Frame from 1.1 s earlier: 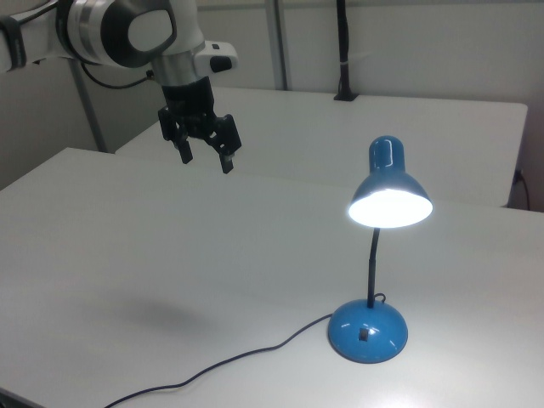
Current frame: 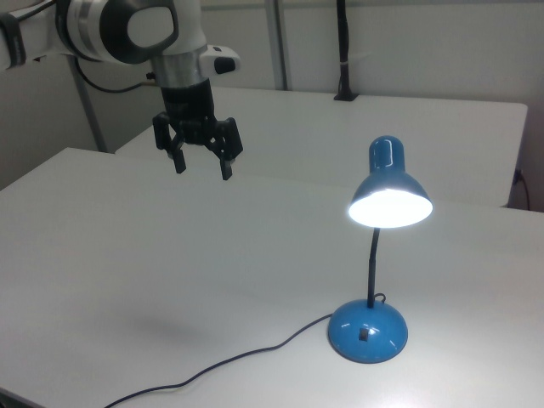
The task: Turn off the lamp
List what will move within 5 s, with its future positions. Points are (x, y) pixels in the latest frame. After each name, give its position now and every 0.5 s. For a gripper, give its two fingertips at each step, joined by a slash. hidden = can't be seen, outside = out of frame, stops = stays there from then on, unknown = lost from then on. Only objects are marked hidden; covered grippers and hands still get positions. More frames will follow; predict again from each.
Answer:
gripper: (227, 177)/(184, 171) (256, 206)/(199, 204) (326, 282)/(267, 279) (356, 328)/(311, 326) (350, 335)/(349, 335) (366, 352)/(366, 351) (366, 345)/(366, 345) (368, 342)/(368, 342) (367, 345)/(367, 345) (368, 344)/(367, 344) (368, 340)/(368, 340)

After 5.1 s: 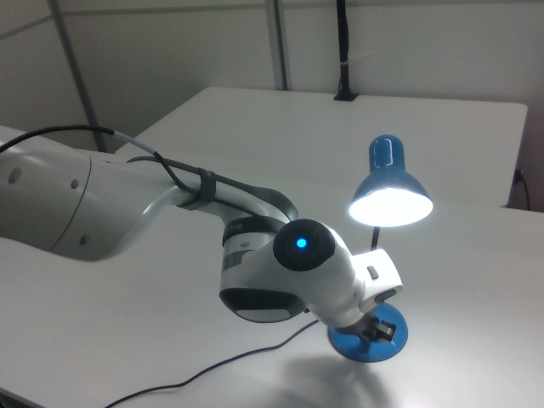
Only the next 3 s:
gripper: (369, 339)/(368, 338) (366, 337)/(365, 337) (364, 348)/(364, 347) (354, 367)/(354, 367) (302, 338)/(301, 338) (252, 213)/(251, 212) (205, 143)/(203, 142)

